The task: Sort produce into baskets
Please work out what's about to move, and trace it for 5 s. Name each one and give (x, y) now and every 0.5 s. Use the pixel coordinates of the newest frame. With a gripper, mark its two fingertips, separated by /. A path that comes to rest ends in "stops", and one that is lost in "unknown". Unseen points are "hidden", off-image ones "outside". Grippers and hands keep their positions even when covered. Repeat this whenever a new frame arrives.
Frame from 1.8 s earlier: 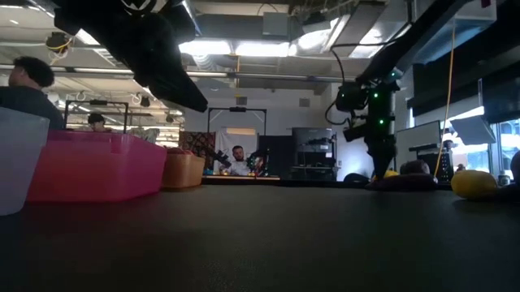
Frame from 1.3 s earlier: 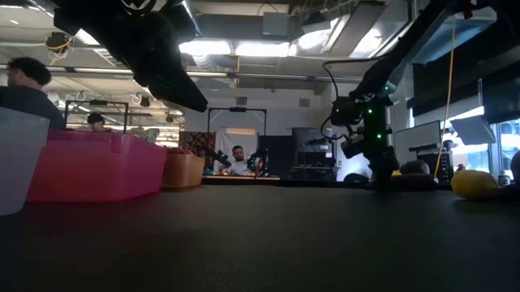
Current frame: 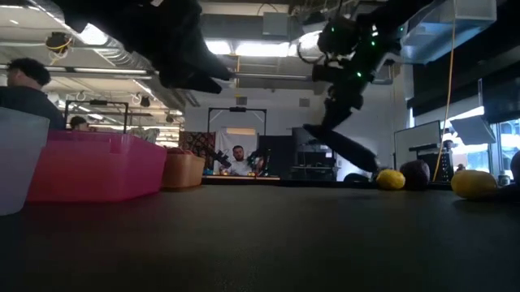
long purple eggplant: (346, 148) (295, 105) (260, 62) (251, 42) (230, 37) (200, 34) hidden hidden hidden hidden hidden
left gripper: (232, 78)/(221, 91) (237, 74)/(225, 89) (244, 47)/(237, 72) (247, 31)/(245, 54) (233, 25)/(228, 41) (160, 12)/(147, 23) (84, 5)/(63, 15) outside outside outside outside
right gripper: (322, 133)/(326, 130) (278, 80)/(279, 74) (250, 29)/(253, 22) (244, 7)/(247, 2) (269, 15)/(272, 9) (314, 50)/(314, 43) (329, 82)/(326, 77) stops

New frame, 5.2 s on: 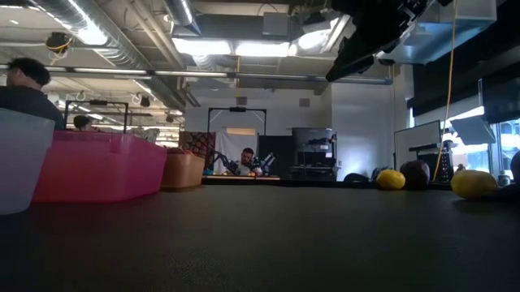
yellow lemon: (474, 184) (474, 184) (474, 184) (474, 184) (472, 184) (459, 182) (371, 140) (315, 71) (293, 28) (282, 25) (276, 17)
left gripper: outside outside (103, 67)/(94, 73) (147, 62)/(143, 68) (154, 62)/(149, 68) (159, 60)/(154, 67) (185, 45)/(180, 51) (218, 23)/(214, 37) (255, 5)/(251, 19) (265, 1)/(265, 15) (272, 2)/(270, 24)
right gripper: (329, 82)/(327, 77) (376, 82)/(372, 78) (427, 108)/(428, 104) (445, 145)/(460, 140) (454, 175)/(473, 167) (453, 190)/(464, 181) (366, 138)/(376, 136) (311, 56)/(322, 66) (292, 9)/(303, 28) (282, 9)/(291, 27) (276, 5)/(285, 21)

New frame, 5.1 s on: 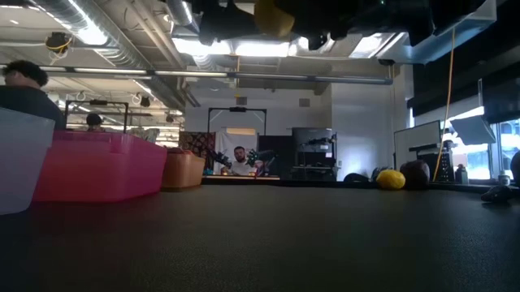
yellow lemon: (275, 14) (275, 13) (275, 12) (211, 49) (147, 86) (83, 123) (76, 159) hidden hidden hidden hidden
left gripper: (275, 2)/(271, 27) (275, 3)/(272, 26) (276, 4)/(273, 26) (220, 42)/(206, 57) (164, 80)/(139, 89) (108, 118)/(71, 120) (103, 155)/(63, 156) (108, 144)/(70, 150) (135, 87)/(121, 107) (168, 65)/(157, 83) (178, 72)/(167, 85)
right gripper: (274, 2)/(284, 19) (276, 2)/(286, 18) (278, 2)/(287, 18) (298, 39)/(303, 48) (319, 77)/(320, 79) (340, 114)/(336, 109) (339, 114)/(336, 109) (340, 111)/(337, 106) (344, 101)/(341, 96) (360, 128)/(357, 124) (367, 154)/(368, 150)

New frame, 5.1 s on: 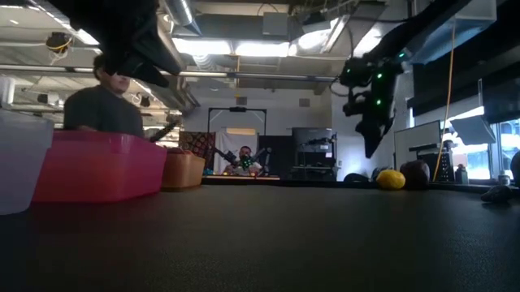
yellow lemon: (391, 179) (392, 179) (392, 179) (345, 152) (307, 111) (268, 70) (240, 44) (228, 40) (211, 35) (114, 79) (78, 128)
left gripper: (179, 74)/(168, 86) (180, 76)/(169, 88) (180, 76)/(169, 88) (180, 77)/(170, 88) (202, 60)/(191, 74) (223, 43)/(213, 60) (236, 28)/(226, 48) (236, 18)/(227, 39) (218, 8)/(207, 30) (126, 63)/(104, 73) (94, 119)/(66, 122)
right gripper: (368, 159)/(370, 154) (391, 182)/(393, 176) (393, 187)/(393, 180) (346, 156)/(347, 149) (305, 110)/(310, 111) (265, 65)/(273, 72) (237, 34)/(247, 47) (227, 27)/(237, 42) (270, 62)/(277, 42) (299, 102)/(296, 93) (304, 112)/(299, 106)

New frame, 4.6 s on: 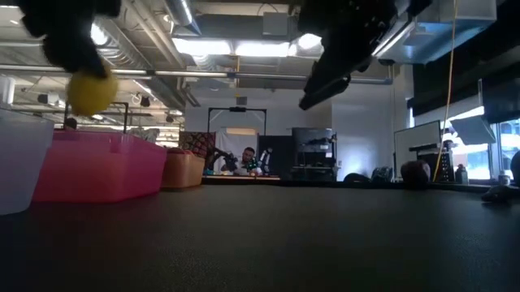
yellow lemon: (92, 89) (75, 137) (65, 166) hidden hidden hidden hidden hidden hidden hidden hidden
small dark vegetable: (500, 195) (500, 195) (500, 195) (500, 195) (500, 195) (500, 195) (500, 195) (500, 195) (493, 194) (454, 174) (345, 108)
left gripper: (106, 76)/(81, 83) (91, 130)/(62, 132) (87, 161)/(50, 162) (107, 136)/(75, 143) (143, 83)/(132, 103) (146, 81)/(138, 101) (145, 82)/(138, 101) (145, 82)/(138, 101) (145, 83)/(138, 102) (152, 74)/(146, 94) (188, 26)/(185, 54)
right gripper: (304, 110)/(299, 105) (304, 112)/(300, 107) (304, 114)/(299, 108) (315, 108)/(311, 101) (348, 95)/(345, 84) (437, 106)/(427, 100) (480, 137)/(462, 132) (494, 175)/(479, 167) (495, 200)/(488, 191) (459, 180)/(454, 173) (347, 113)/(346, 106)

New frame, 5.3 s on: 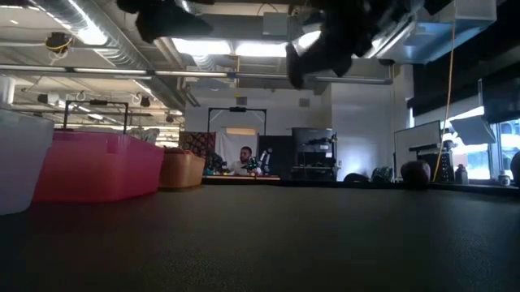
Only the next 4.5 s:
small dark vegetable: (294, 66) (251, 48) (241, 40) (229, 36) (101, 38) hidden hidden hidden hidden hidden
left gripper: (214, 2)/(212, 30) (250, 12)/(241, 42) (250, 16)/(243, 37) (241, 16)/(235, 30) (118, 28)/(114, 40) outside outside outside (101, 54)/(96, 61) (123, 66)/(118, 72)
right gripper: (295, 71)/(296, 62) (251, 54)/(251, 45) (242, 45)/(242, 36) (253, 54)/(249, 37) (274, 73)/(274, 54) (280, 79)/(282, 61) (281, 82)/(284, 63) (283, 83)/(284, 65) (366, 67)/(374, 45) (457, 90)/(448, 83)

